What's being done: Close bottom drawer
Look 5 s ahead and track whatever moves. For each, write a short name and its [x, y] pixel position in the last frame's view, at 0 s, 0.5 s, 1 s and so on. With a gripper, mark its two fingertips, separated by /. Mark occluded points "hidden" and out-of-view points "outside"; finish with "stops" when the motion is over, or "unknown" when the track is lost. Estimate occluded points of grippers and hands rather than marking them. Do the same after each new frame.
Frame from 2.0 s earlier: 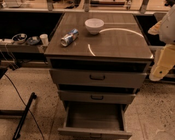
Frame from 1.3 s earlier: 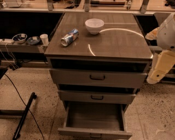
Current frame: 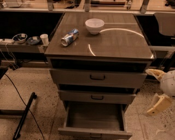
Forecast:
robot gripper with yellow fingers: [146, 71]/[145, 114] [134, 88]/[134, 129] [126, 102]/[132, 139] [121, 108]/[127, 139] [114, 117]/[118, 139] [111, 118]/[114, 139] [105, 119]/[105, 139] [104, 122]/[105, 139] [103, 125]/[104, 139] stops

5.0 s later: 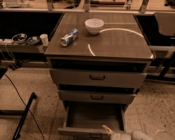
grey drawer with black handle: [95, 121] [95, 121] [95, 121] [95, 121] [95, 121] [95, 121] [95, 121] [95, 121] [95, 120] [95, 115] [95, 111]
robot gripper with yellow fingers: [103, 126]/[103, 139] [107, 125]/[103, 139] [108, 127]/[105, 139] [108, 132]/[107, 136] [108, 133]/[107, 135] [108, 135]/[108, 136] [109, 136]/[108, 138] [108, 137]/[108, 138] [106, 134]/[106, 135] [106, 127]/[105, 129] [105, 121]/[105, 122]

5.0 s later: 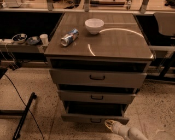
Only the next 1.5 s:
grey drawer with black handle: [95, 111] [95, 108] [95, 106] [95, 106]
robot gripper with yellow fingers: [105, 121]/[105, 122] [105, 115]/[104, 116] [103, 111]/[103, 112] [104, 113]/[104, 114]

